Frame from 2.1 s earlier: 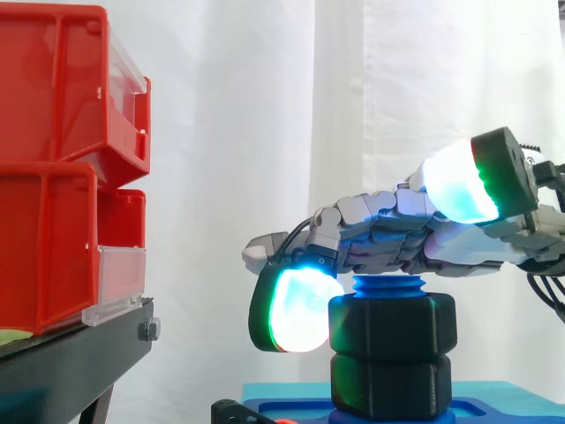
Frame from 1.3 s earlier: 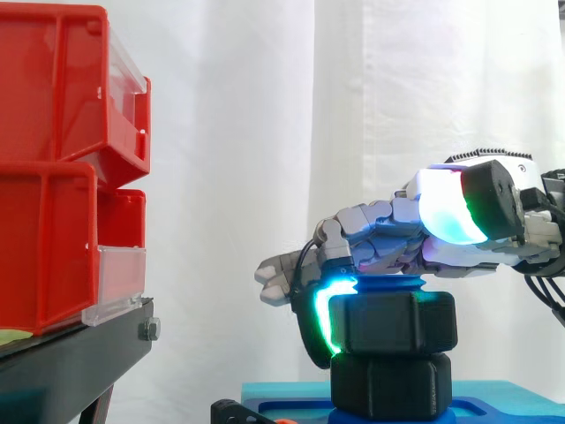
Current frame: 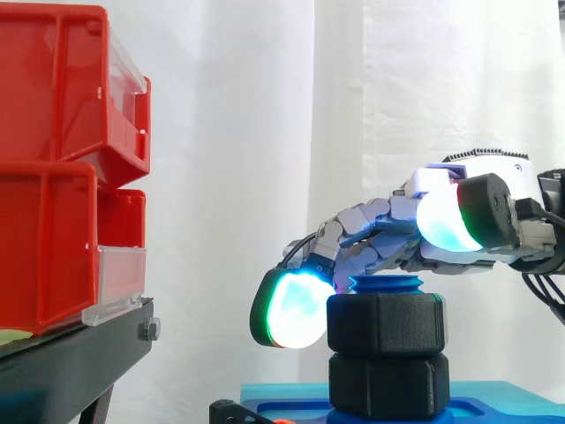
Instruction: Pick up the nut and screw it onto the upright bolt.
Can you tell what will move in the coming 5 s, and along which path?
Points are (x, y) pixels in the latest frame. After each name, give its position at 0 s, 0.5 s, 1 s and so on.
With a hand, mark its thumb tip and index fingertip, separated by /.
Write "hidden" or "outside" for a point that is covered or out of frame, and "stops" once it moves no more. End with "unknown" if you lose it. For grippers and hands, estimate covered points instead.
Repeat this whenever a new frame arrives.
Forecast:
robot hand with glowing fingertips: (421, 221)/(291, 342) (424, 219)/(315, 353) (425, 223)/(314, 353) (427, 227)/(301, 349) (428, 224)/(306, 350) (428, 219)/(318, 349) (427, 225)/(341, 352) (424, 232)/(329, 346) (426, 231)/(283, 337) (433, 225)/(278, 339) (441, 208)/(272, 332)

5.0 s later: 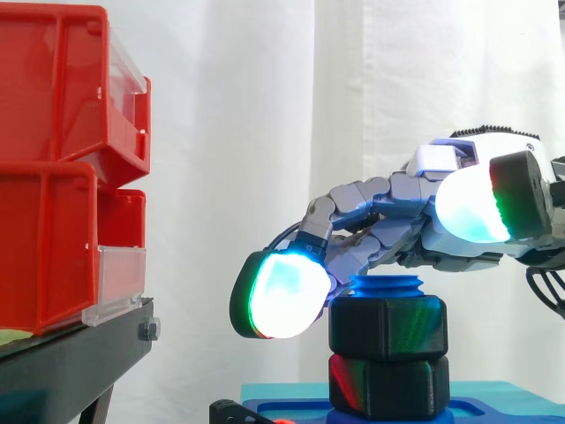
robot hand with glowing fingertips: (441, 208)/(272, 332) (435, 215)/(290, 339) (429, 215)/(310, 340) (425, 214)/(313, 338) (425, 213)/(293, 334) (429, 200)/(281, 335) (437, 178)/(275, 341) (438, 179)/(273, 342) (430, 186)/(291, 342) (429, 198)/(299, 344) (428, 209)/(306, 346)

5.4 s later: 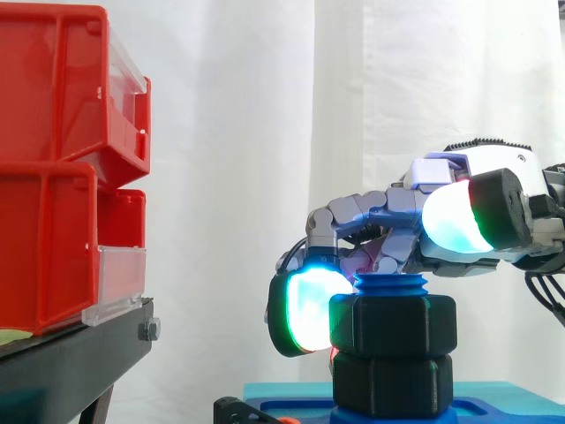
robot hand with glowing fingertips: (427, 218)/(312, 348) (434, 229)/(313, 356) (441, 239)/(315, 363) (441, 241)/(316, 362) (438, 241)/(317, 358) (445, 185)/(312, 306) (474, 150)/(342, 274) (527, 104)/(417, 226) (561, 69)/(465, 194) (552, 99)/(478, 232) (549, 109)/(482, 246)

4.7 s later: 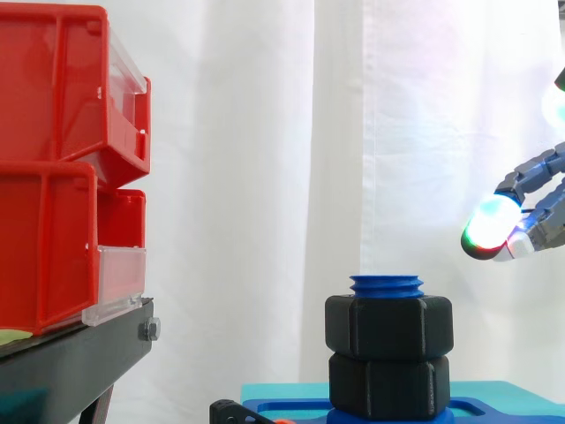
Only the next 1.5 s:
robot hand with glowing fingertips: (548, 110)/(484, 247) (549, 109)/(480, 245) (551, 111)/(474, 244) (550, 110)/(472, 243)

